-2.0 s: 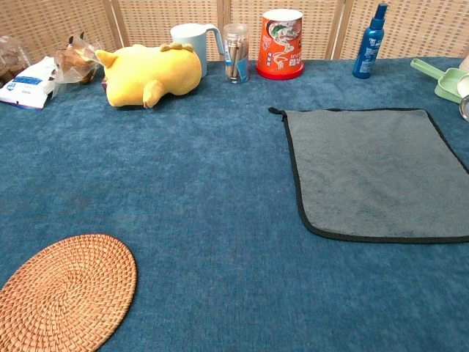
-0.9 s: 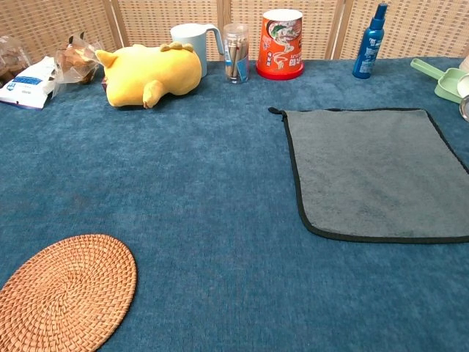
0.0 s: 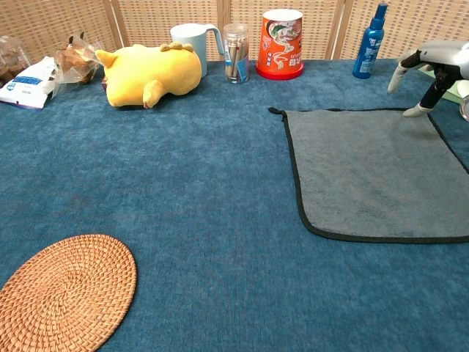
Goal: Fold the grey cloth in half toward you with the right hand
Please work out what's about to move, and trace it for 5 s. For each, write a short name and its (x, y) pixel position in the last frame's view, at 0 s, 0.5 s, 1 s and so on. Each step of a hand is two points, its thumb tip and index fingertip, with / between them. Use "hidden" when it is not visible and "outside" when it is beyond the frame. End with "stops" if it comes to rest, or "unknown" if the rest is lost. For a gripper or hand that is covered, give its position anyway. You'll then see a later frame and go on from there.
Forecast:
grey and blue cloth with black trim: (380, 175) (380, 175) (380, 175) (380, 175) (380, 175) (380, 175) (381, 175) (381, 175) (383, 177) (387, 183) (390, 190)
five-fingered robot hand: (404, 114)/(390, 91) (399, 111)/(389, 91) (385, 116)/(378, 101) (380, 114)/(373, 108) (375, 114)/(371, 111) (377, 115)/(373, 112) (380, 113)/(376, 111) (384, 113)/(380, 111) (406, 124)/(400, 122) (433, 141)/(427, 139) (445, 165)/(438, 162)

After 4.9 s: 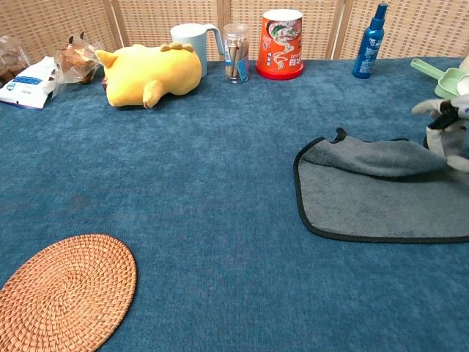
five-fingered robot hand: (448, 161)/(440, 158) (439, 180)/(431, 178) (444, 198)/(438, 196) (454, 212)/(436, 196) (458, 204)/(401, 147) (420, 141)/(396, 124) (372, 135)/(359, 123) (361, 151)/(339, 139) (355, 159)/(340, 154) (351, 160)/(343, 161) (344, 175)/(336, 177)

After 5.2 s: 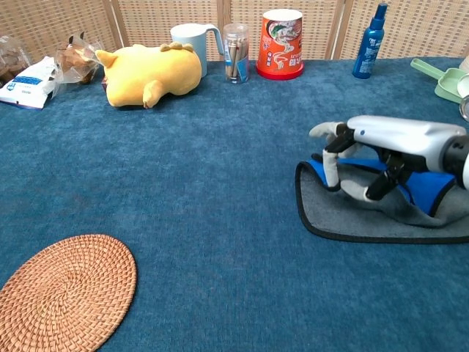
five-fingered robot hand: (341, 184)/(333, 186) (346, 216)/(303, 161) (366, 196)/(323, 151) (374, 217)/(346, 198) (382, 220)/(353, 203) (392, 218)/(368, 201) (393, 219)/(378, 207) (407, 189)/(388, 177) (440, 172)/(433, 169) (451, 176)/(458, 175) (464, 195)/(468, 193)

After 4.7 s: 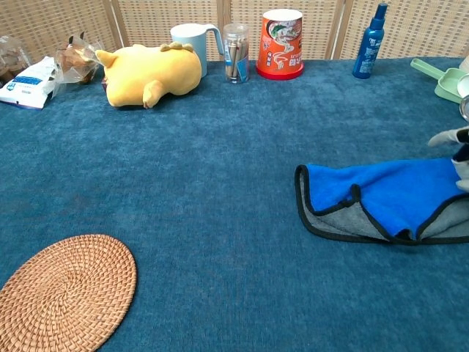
five-fingered robot hand: (457, 183)/(468, 183) (468, 203)/(468, 200) (454, 172)/(456, 180) (455, 194)/(446, 188) (402, 188)/(399, 191) (381, 200)/(377, 204) (364, 206)/(360, 211) (361, 199)/(359, 200) (354, 215)/(353, 208) (346, 199)/(341, 191) (341, 216)/(341, 209)

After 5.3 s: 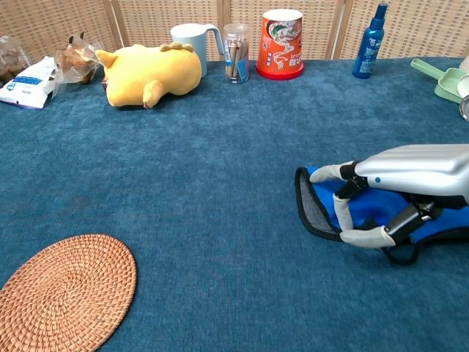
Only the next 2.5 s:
five-fingered robot hand: (341, 235)/(348, 232) (333, 218)/(313, 199) (365, 164)/(333, 118) (418, 105)/(385, 61) outside outside

